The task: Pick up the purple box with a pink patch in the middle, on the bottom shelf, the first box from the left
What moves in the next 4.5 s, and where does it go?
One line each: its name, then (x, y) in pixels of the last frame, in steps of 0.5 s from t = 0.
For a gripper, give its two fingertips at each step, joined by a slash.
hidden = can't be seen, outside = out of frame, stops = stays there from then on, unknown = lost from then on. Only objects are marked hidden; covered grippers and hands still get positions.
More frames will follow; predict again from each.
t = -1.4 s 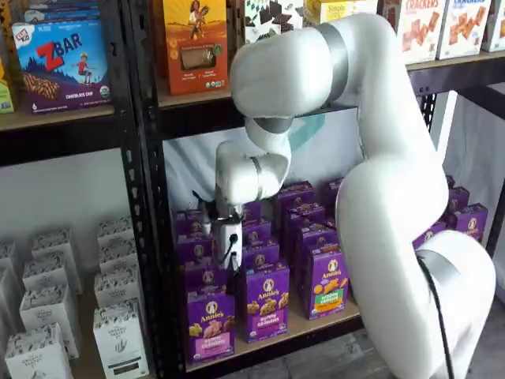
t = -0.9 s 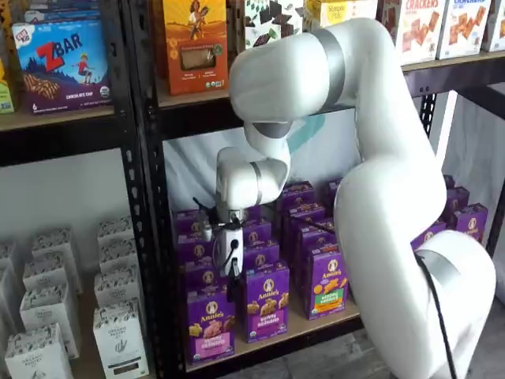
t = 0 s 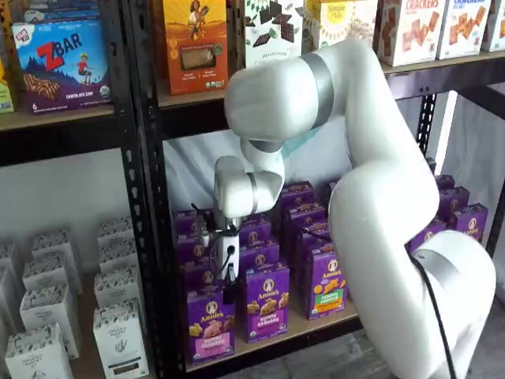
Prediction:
purple box with pink patch: (211, 326) (211, 326) (211, 326) (211, 326) (211, 327) (211, 329) (211, 331) (213, 329) (217, 332) (226, 335)
robot gripper: (229, 304)/(220, 284) (228, 311)/(219, 291) (226, 317)/(218, 299) (223, 320)/(218, 308) (222, 321)/(218, 312) (222, 320)/(218, 311) (221, 319)/(218, 310) (223, 316)/(220, 307) (226, 317)/(223, 308) (236, 317)/(232, 309)

